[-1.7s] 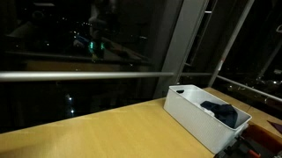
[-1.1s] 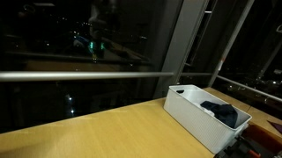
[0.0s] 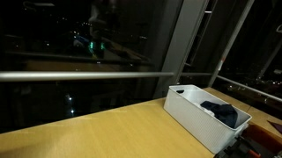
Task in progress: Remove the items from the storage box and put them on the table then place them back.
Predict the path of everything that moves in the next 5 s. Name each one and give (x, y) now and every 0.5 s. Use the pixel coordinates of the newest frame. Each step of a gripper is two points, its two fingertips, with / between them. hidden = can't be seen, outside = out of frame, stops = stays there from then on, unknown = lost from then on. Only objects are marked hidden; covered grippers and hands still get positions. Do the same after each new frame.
white towel: (204, 111) (204, 111) (204, 111) (204, 111) (204, 112) (202, 112) (201, 111) (200, 106) (201, 95) (203, 73) (200, 52)
dark blue cloth: (221, 114) (221, 114) (221, 114) (221, 114) (222, 115) (218, 115) (215, 114) (214, 113) (213, 109) (212, 98) (213, 91)
gripper: (279, 80)/(274, 81) (261, 63)/(256, 65) (230, 68)/(226, 70) (210, 94)/(205, 98) (211, 110)/(207, 116) (206, 115)/(202, 121) (203, 113)/(201, 116) (202, 110)/(201, 111) (208, 93)/(207, 94) (214, 66)/(215, 66) (221, 29)/(224, 29)

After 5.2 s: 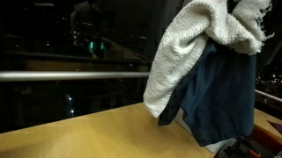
white towel: (198, 44) (181, 63) (142, 139) stops
dark blue cloth: (214, 90) (195, 99) (180, 136) stops
red plush radish with green leaves: hidden hidden (209, 117) (209, 117) (209, 117) (209, 117) (209, 117) (209, 118) (209, 118) (208, 117) (201, 105)
gripper: (220, 14)/(224, 13) (200, 37)/(202, 37) (196, 45)/(200, 47) (205, 48)/(210, 51) (207, 72)/(211, 77) (205, 93)/(207, 99) (204, 103)/(206, 109) (207, 112)/(209, 117) (207, 117)/(209, 122) (206, 118)/(207, 120) (202, 108)/(202, 108)

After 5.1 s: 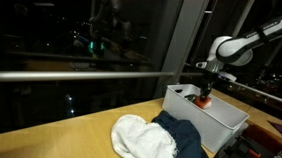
red plush radish with green leaves: (199, 101) (197, 81) (195, 77) (197, 83) (185, 127) (182, 134) stops
gripper: (201, 101)/(202, 102) (199, 79)/(200, 79) (197, 74)/(199, 76) (199, 80)/(201, 81) (196, 80)/(205, 85) (193, 79)/(209, 87) (185, 91)/(198, 101) (172, 103)/(183, 116) (162, 111)/(172, 127) (163, 115)/(172, 129) (162, 120)/(169, 132)

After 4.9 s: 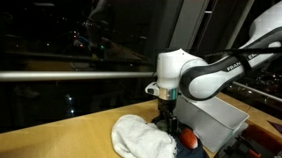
red plush radish with green leaves: (182, 135) (178, 121) (173, 107) (179, 89) (204, 62) (212, 62) (210, 80) (208, 90) hidden hidden hidden
gripper: (162, 119)/(170, 132) (164, 123)/(167, 128) (165, 112)/(165, 113) (176, 71)/(177, 71) (205, 38)/(205, 38) (216, 47)/(216, 47) (208, 70)/(209, 70) (209, 71)/(210, 73) (200, 61)/(204, 65) (182, 75)/(187, 83) (167, 100)/(172, 113)

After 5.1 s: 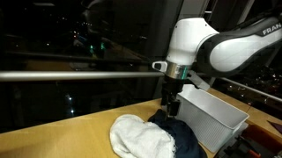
white towel: (141, 139) (141, 139) (141, 137) (143, 133) (146, 127) (153, 113) (166, 90) (187, 67) (205, 62) (204, 80) hidden
dark blue cloth: (177, 136) (177, 136) (177, 136) (176, 136) (175, 136) (173, 135) (171, 135) (169, 134) stops
gripper: (163, 105)/(168, 119) (150, 119)/(155, 137) (148, 118)/(152, 135) (152, 116)/(154, 127) (155, 115)/(155, 117) (160, 104)/(160, 105) (173, 69)/(173, 70) (203, 35)/(203, 35) (220, 30)/(220, 31) (212, 58)/(212, 58) (211, 81)/(211, 82)

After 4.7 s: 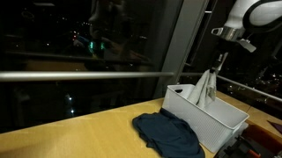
dark blue cloth: (168, 134) (168, 134) (168, 134) (168, 134) (168, 134) (168, 134) (168, 135) (168, 135) (166, 135) (163, 134) (160, 133)
gripper: (211, 72)/(211, 72) (212, 84)/(212, 86) (204, 80)/(206, 86) (184, 92)/(186, 103) (174, 100)/(177, 112) (173, 107)/(175, 119) (174, 113)/(176, 125) (170, 121)/(172, 134) (164, 126)/(165, 138) (159, 124)/(160, 129) (155, 116)/(155, 116)

